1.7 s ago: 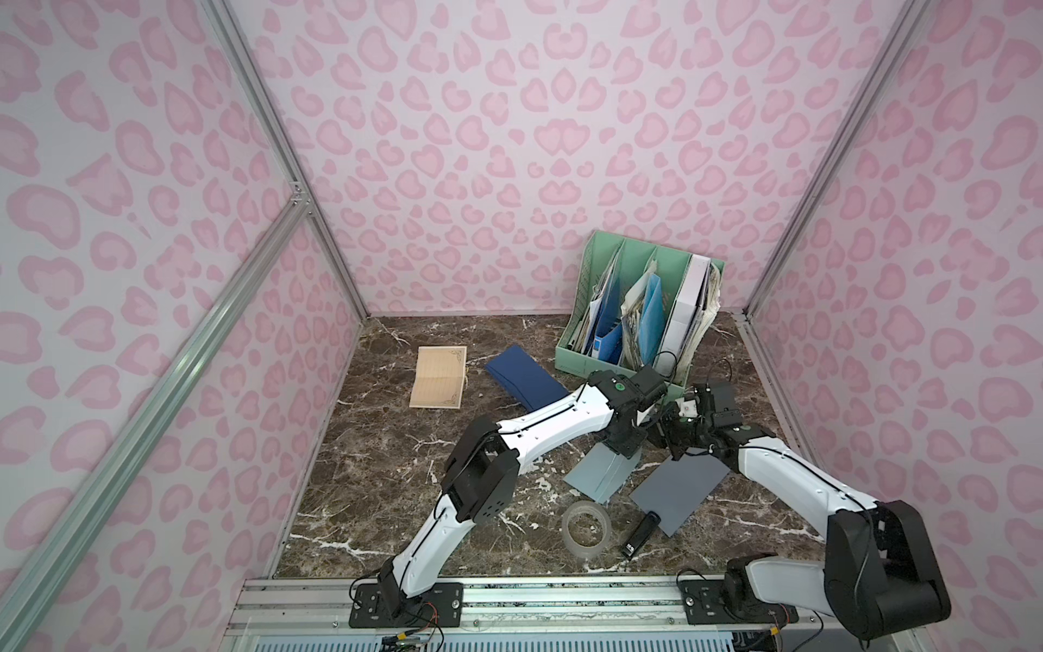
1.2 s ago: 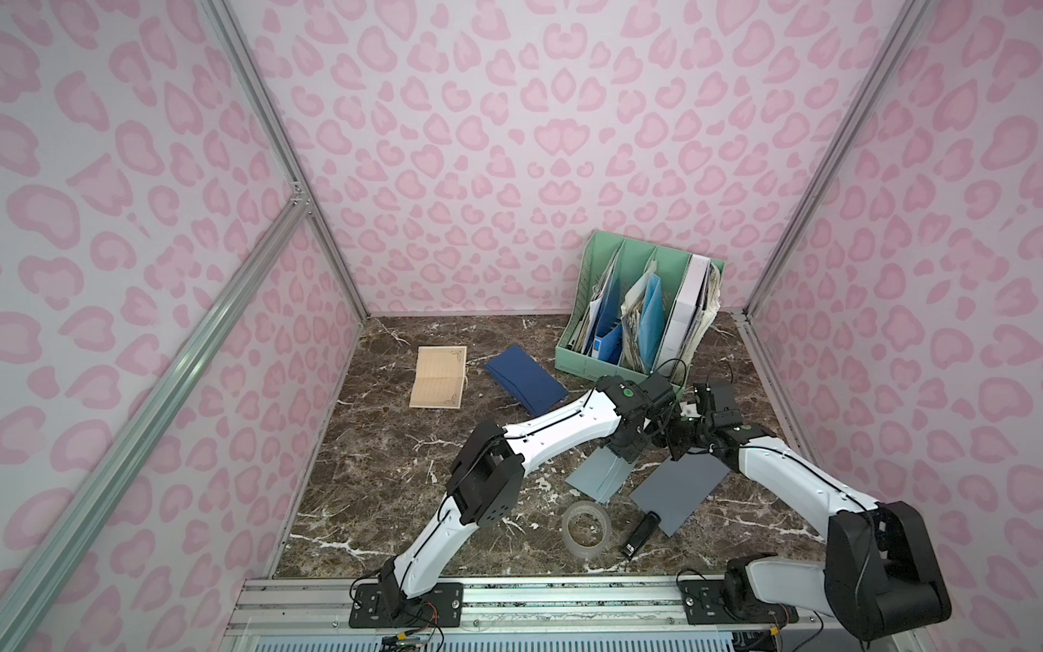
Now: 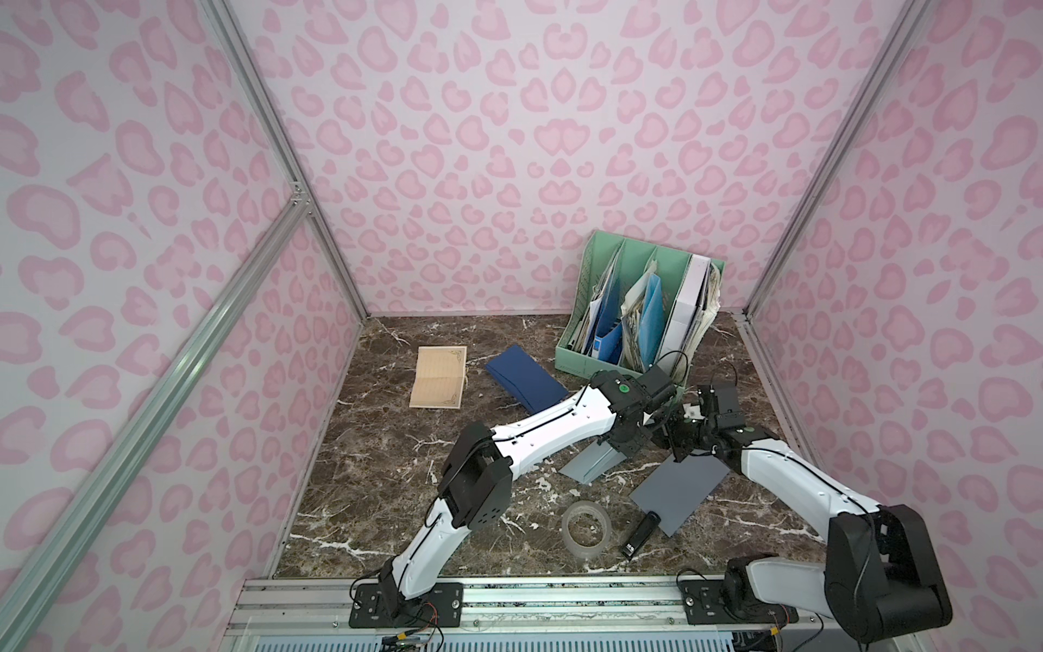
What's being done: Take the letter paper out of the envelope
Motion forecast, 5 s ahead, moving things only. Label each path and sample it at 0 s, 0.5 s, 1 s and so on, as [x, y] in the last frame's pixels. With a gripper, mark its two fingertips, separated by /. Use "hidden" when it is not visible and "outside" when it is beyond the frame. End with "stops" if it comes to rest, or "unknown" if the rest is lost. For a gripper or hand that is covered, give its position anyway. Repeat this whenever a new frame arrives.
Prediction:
light blue envelope: [600, 456] [601, 461] [601, 463] [598, 454] [599, 458] [601, 462] [599, 454] [598, 444] [582, 430] stops
blue-bordered white letter paper: hidden hidden hidden [600, 457] [600, 461] [603, 463] [601, 455] [597, 438] [563, 409] [540, 403] [541, 375]
robot's left gripper: [622, 441]/[623, 442] [614, 447]/[618, 451] [616, 451]/[616, 451] [618, 443]/[620, 444] [613, 442]/[622, 451] [617, 449]/[620, 452] [624, 442]/[624, 443] [616, 422]/[617, 422] [572, 379]/[573, 380] [541, 374]/[542, 374] [534, 360]/[534, 360]
robot's right gripper: [639, 429]/[640, 429] [639, 428]/[640, 429] [640, 428]/[640, 429] [641, 432]/[641, 432] [641, 431]/[641, 432] [641, 429]/[641, 430] [641, 431]/[641, 432] [633, 418]/[634, 418] [606, 397]/[606, 398] [608, 406]/[613, 407] [615, 386]/[633, 388]

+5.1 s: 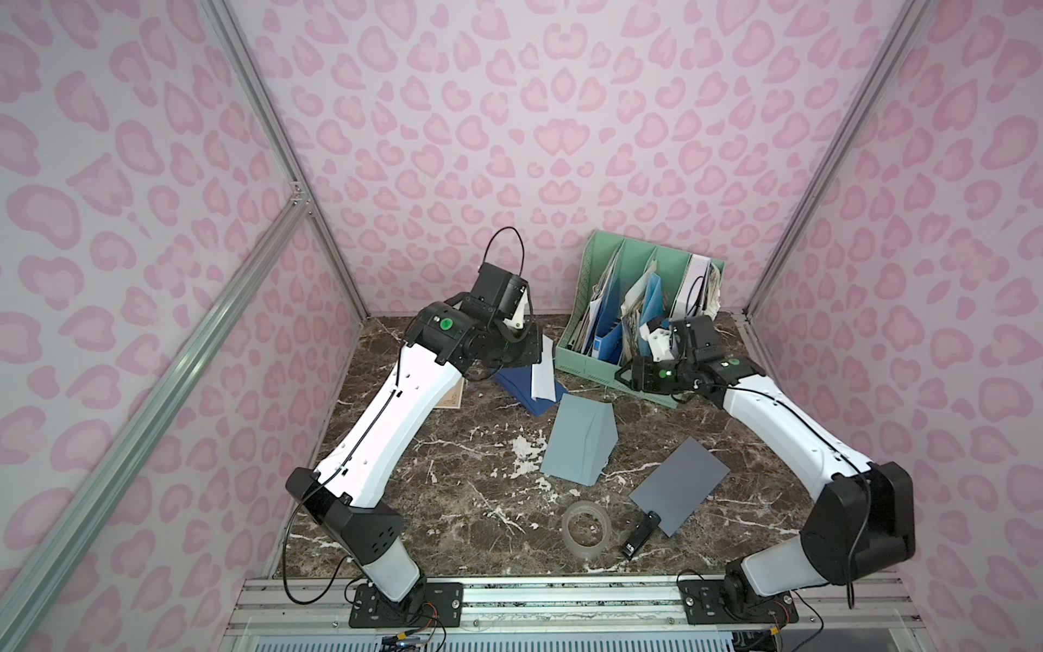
blue-bordered white letter paper: [543, 368] [570, 324] [582, 313] [588, 315] [593, 317] [595, 325] [596, 337] [594, 345] [587, 349] [582, 356] [584, 345]
robot's left gripper: [534, 351]/[536, 350] [553, 306]/[554, 305] [564, 300]/[565, 299] [577, 311]/[578, 310] [576, 319]/[582, 314] [528, 326]/[553, 292] [548, 354]/[572, 319] [562, 363]/[583, 340] [579, 362]/[582, 358] [577, 340]/[578, 340] [574, 333]/[574, 332]
robot's right gripper: [616, 376]/[632, 378] [607, 340]/[607, 345] [602, 330]/[602, 336] [599, 329]/[599, 333] [597, 323]/[597, 324] [600, 365]/[601, 364] [605, 369]/[606, 368] [594, 369]/[595, 368] [590, 374]/[591, 372] [583, 403]/[588, 393] [626, 365]/[651, 344]

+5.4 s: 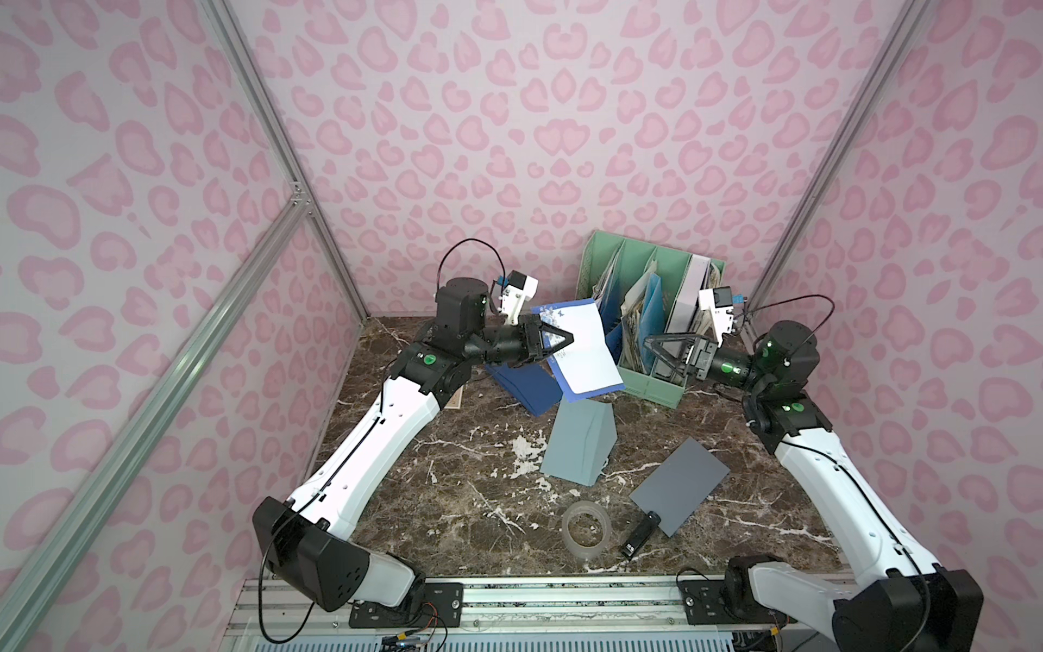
blue-bordered white letter paper: [580, 349] [588, 355] [593, 350] [592, 352] [580, 359] [527, 400] [453, 432] [418, 445] [409, 458] stops
robot's left gripper: [571, 338]/[572, 338] [580, 344]/[581, 344] [586, 338]/[587, 338] [587, 340]/[588, 340] [538, 349]/[568, 337] [433, 398]/[475, 378] [384, 441]/[429, 419] [374, 453]/[421, 431] stops
robot's right gripper: [645, 340]/[648, 338] [619, 338]/[618, 341] [608, 348]/[604, 350] [608, 347]/[606, 348] [606, 346]/[606, 346] [541, 393]/[541, 393] [465, 420]/[465, 420] [421, 444]/[421, 444] [419, 450]/[420, 450] [420, 450]/[423, 452] [419, 443]/[437, 453]

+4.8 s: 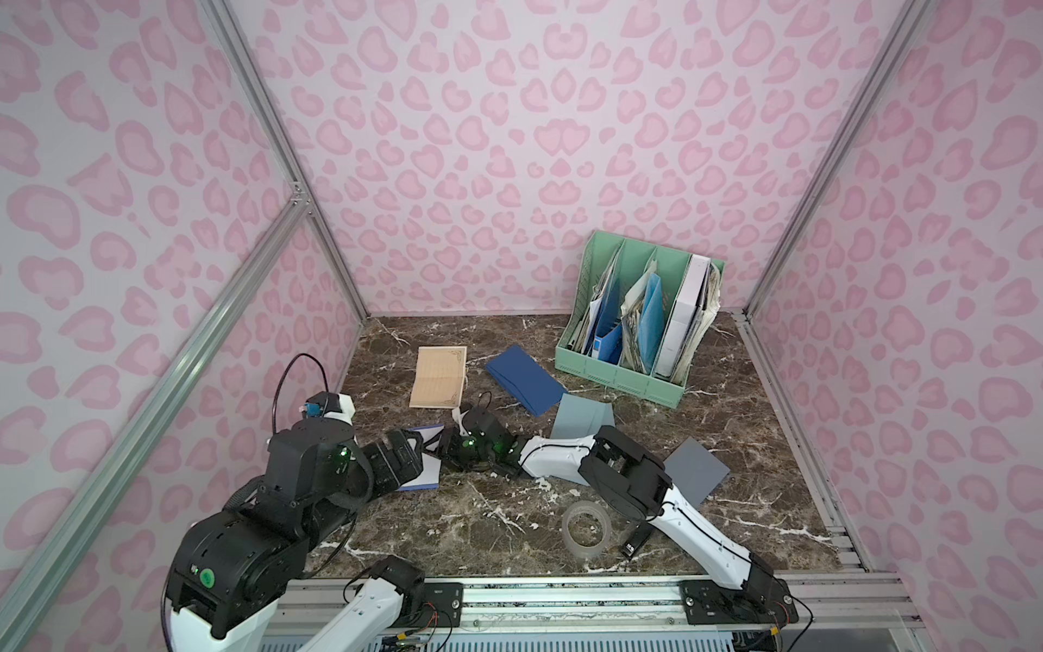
grey envelope: [680, 486] [680, 486] [680, 486] [680, 486] [680, 486] [680, 486] [679, 484] [677, 479] [683, 465] [702, 390] [652, 385]
robot's left gripper: [376, 458]/[423, 435] [385, 456]/[432, 433] [394, 452]/[442, 431] [420, 459]/[464, 440] [509, 442]/[543, 439] [601, 451]/[628, 459] [630, 469]/[651, 477] [633, 471]/[649, 476] [633, 454]/[656, 461] [612, 377]/[642, 376] [546, 338]/[570, 315]
robot's right gripper: [420, 447]/[431, 455] [418, 443]/[444, 453] [441, 432]/[470, 439] [542, 397]/[567, 402] [689, 408]/[710, 426] [699, 488]/[712, 514] [689, 483]/[697, 503] [687, 485]/[693, 499] [698, 472]/[699, 473] [715, 395]/[716, 395] [638, 372]/[639, 372]

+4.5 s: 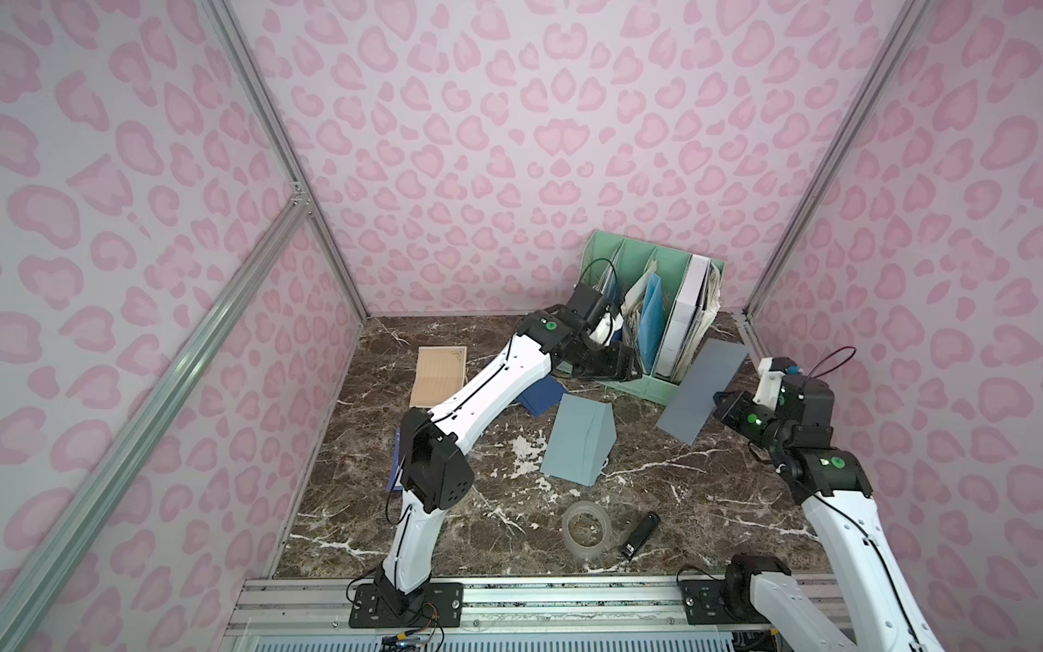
grey envelope: [702, 390] [652, 385] [601, 380] [562, 375] [557, 368] [551, 336] [582, 341] [588, 349] [590, 352] [597, 343] [619, 366]
robot's left gripper: [612, 377]/[642, 376] [546, 338]/[570, 315] [513, 367]/[531, 335] [528, 361]/[532, 353] [529, 340]/[530, 339] [524, 308]/[524, 307] [559, 307]/[560, 307] [575, 318]/[575, 318] [577, 318]/[577, 318] [574, 320]/[579, 320] [562, 348]/[589, 350]
robot's right gripper: [715, 395]/[716, 395] [638, 372]/[639, 372] [586, 383]/[586, 382] [572, 389]/[573, 388] [570, 394]/[580, 376] [628, 324]/[667, 310] [634, 331]/[652, 354] [618, 338]/[623, 372] [611, 355]/[612, 364] [625, 346]/[625, 348] [646, 346]/[646, 347]

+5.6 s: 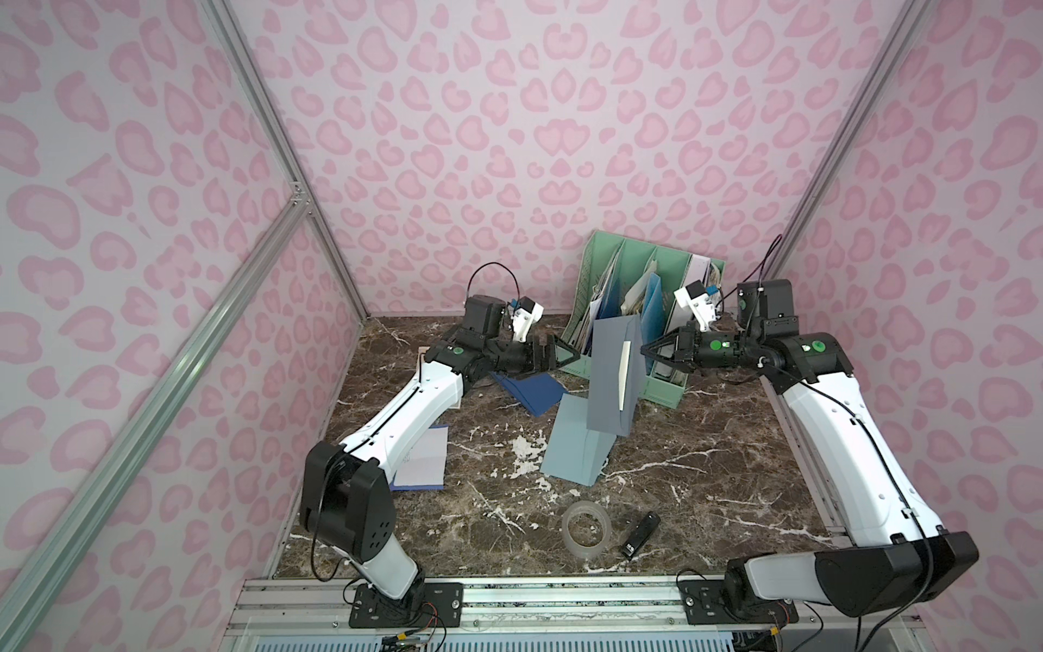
grey envelope: [618, 375] [614, 346] [619, 339] [613, 331] [607, 323] [606, 322] [609, 327] [611, 329] [615, 326] [625, 316] [611, 333]
robot's left gripper: [554, 365]/[580, 357] [578, 346]/[592, 331] [597, 336]/[603, 322] [606, 317]/[606, 317] [590, 302]/[591, 301] [590, 301]/[590, 300] [591, 304]/[591, 304] [592, 304]/[592, 303] [592, 305]/[592, 305] [588, 316]/[595, 301] [570, 321]/[587, 314]
robot's right gripper: [642, 350]/[643, 350] [654, 324]/[654, 324] [658, 315]/[658, 315] [659, 316]/[659, 317] [644, 373]/[662, 378] [619, 368]/[637, 370] [620, 360]/[632, 365] [622, 366]/[627, 368] [634, 361]/[634, 362] [637, 353]/[638, 353] [633, 361]/[634, 361]

